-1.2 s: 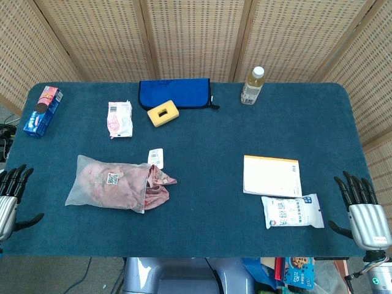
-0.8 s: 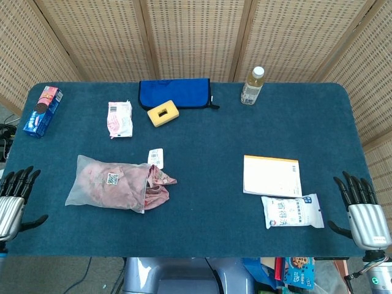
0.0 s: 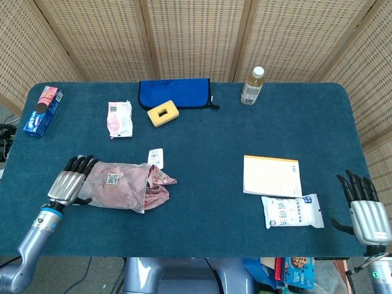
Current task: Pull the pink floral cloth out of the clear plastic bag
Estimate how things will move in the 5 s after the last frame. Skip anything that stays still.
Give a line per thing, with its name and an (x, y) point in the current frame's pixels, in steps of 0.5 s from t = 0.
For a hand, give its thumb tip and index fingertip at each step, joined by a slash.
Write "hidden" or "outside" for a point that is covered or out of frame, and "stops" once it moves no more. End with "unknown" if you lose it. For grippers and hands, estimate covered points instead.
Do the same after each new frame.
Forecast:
clear plastic bag: (110, 184) (112, 185) (125, 186) (154, 181) (178, 175) (190, 173) (197, 174) (200, 173) (202, 175) (203, 178) (201, 181)
pink floral cloth: (126, 186) (128, 186) (140, 186) (170, 183) (199, 177) (212, 174) (218, 174) (221, 174) (219, 176) (218, 179) (215, 179)
left robot hand: (91, 200)/(98, 159) (103, 198)/(108, 162) (110, 191)/(116, 169) (132, 185)/(141, 161) (159, 182)/(163, 155) (173, 182)/(176, 155) (180, 182)/(183, 155) (184, 182)/(186, 155) (186, 184)/(189, 157) (187, 185)/(190, 158) (185, 187)/(189, 161)
right robot hand: (331, 219)/(337, 175) (332, 218)/(340, 174) (327, 219)/(334, 174) (313, 214)/(318, 167) (296, 201)/(297, 158) (278, 193)/(275, 153) (258, 193)/(253, 152) (239, 194)/(233, 155) (230, 195)/(226, 155) (230, 196)/(227, 159) (229, 195)/(226, 167)

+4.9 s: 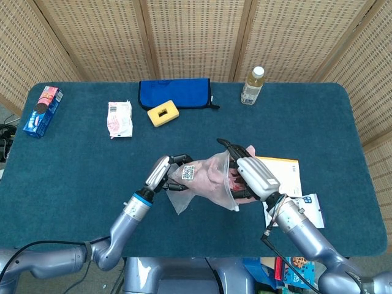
clear plastic bag: (205, 181) (188, 182) (187, 191) (189, 196) (190, 197) (190, 198) (189, 198) (188, 196) (171, 187) (127, 170) (96, 161)
pink floral cloth: (218, 179) (204, 181) (204, 192) (206, 197) (206, 198) (206, 198) (206, 198) (206, 196) (211, 190) (224, 183) (232, 184)
left robot hand: (188, 187)/(192, 160) (173, 186)/(176, 164) (163, 184)/(165, 155) (146, 180)/(155, 150) (148, 183)/(161, 160) (156, 185)/(165, 171) (158, 184)/(164, 176) (158, 181)/(162, 177) (139, 171)/(142, 166) (90, 155)/(93, 149) (57, 155)/(56, 134)
right robot hand: (232, 195)/(229, 164) (217, 194)/(216, 179) (221, 200)/(222, 184) (226, 203)/(227, 187) (227, 204)/(228, 189) (227, 205)/(228, 189) (227, 204)/(228, 189) (228, 203)/(229, 189) (239, 196)/(240, 182) (260, 185)/(262, 172) (273, 186)/(275, 160)

